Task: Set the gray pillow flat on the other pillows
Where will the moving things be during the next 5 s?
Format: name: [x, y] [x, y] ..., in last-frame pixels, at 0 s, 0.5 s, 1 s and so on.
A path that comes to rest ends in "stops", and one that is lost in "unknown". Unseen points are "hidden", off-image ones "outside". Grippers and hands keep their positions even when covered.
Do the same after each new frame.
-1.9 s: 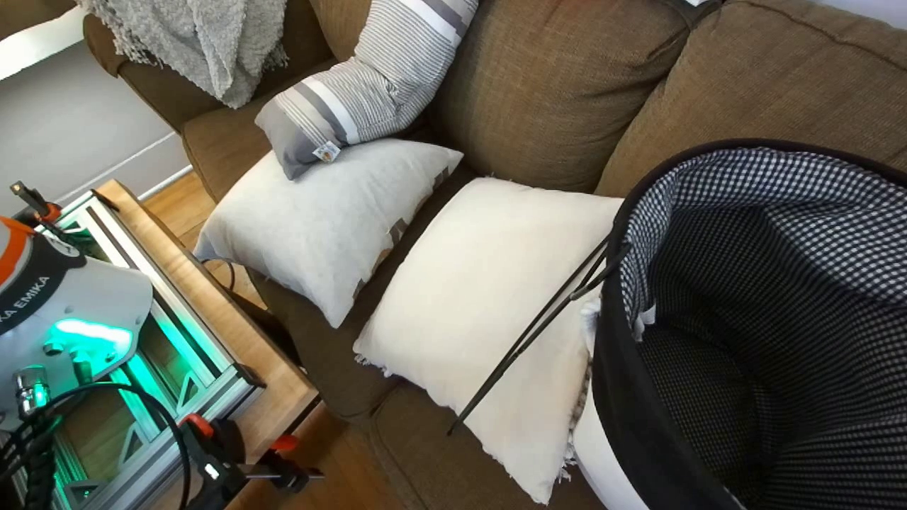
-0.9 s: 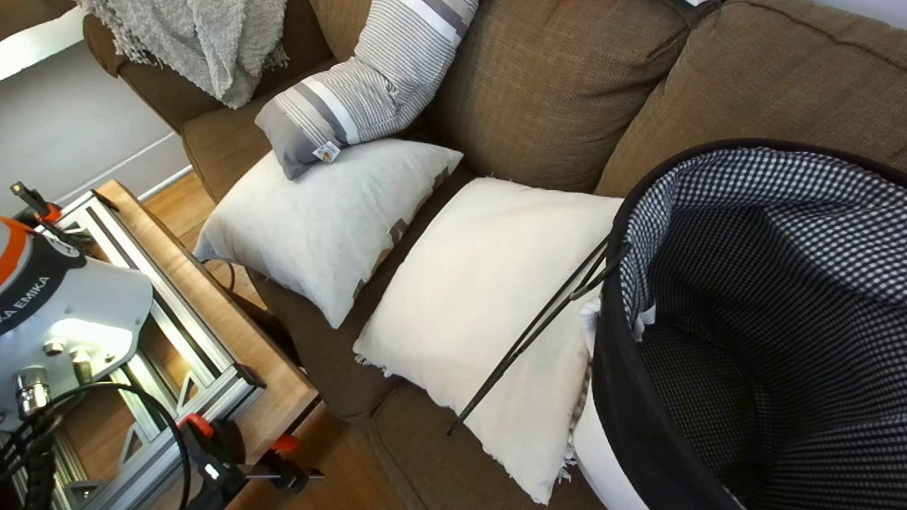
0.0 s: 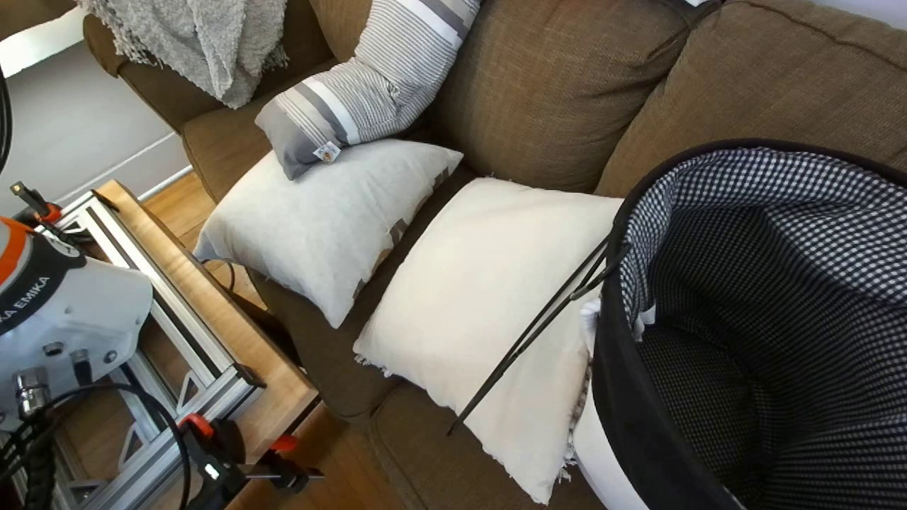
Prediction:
gray striped pillow: [383, 71] [374, 68] [366, 66] [353, 61] [347, 59] [347, 58] [350, 58] [353, 58] [362, 59] [376, 69] [389, 92]

